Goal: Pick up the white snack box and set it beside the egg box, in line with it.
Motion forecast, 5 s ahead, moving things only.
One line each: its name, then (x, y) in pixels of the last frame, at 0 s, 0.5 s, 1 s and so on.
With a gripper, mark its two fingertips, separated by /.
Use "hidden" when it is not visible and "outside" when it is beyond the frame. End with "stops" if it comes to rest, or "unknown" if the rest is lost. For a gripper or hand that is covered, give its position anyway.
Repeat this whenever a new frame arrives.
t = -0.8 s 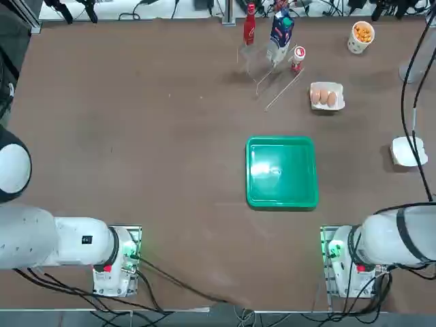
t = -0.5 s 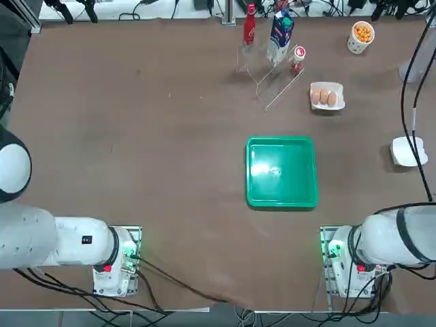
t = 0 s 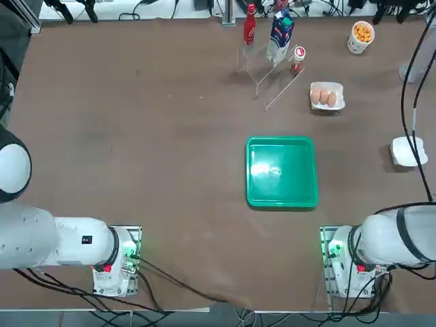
white snack box: (409, 151) (409, 151) (409, 151) (409, 151) (409, 151) (409, 151) (409, 149) (409, 144) (410, 139) (403, 108) (381, 87)
right gripper: (374, 20)/(399, 19) (395, 74)/(420, 75) (390, 106)/(411, 107) (384, 139)/(403, 139) (386, 149)/(403, 148) (387, 152)/(399, 152) (389, 150)/(397, 149) (392, 144)/(398, 143) (396, 137)/(400, 136) (388, 106)/(391, 105) (367, 87)/(370, 86)

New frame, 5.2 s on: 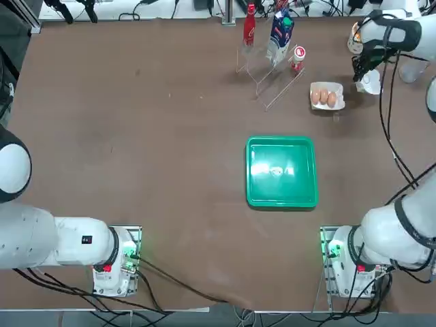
white snack box: (369, 81) (371, 87) (371, 96) stops
right gripper: (356, 81)/(359, 80) (356, 87)/(359, 86) (355, 97)/(358, 95) (354, 97)/(360, 96) (352, 97)/(362, 96) (353, 90)/(368, 90) (360, 67)/(380, 69) (370, 37)/(392, 40) (376, 17)/(400, 19) (375, 20)/(399, 20) (373, 29)/(397, 27)

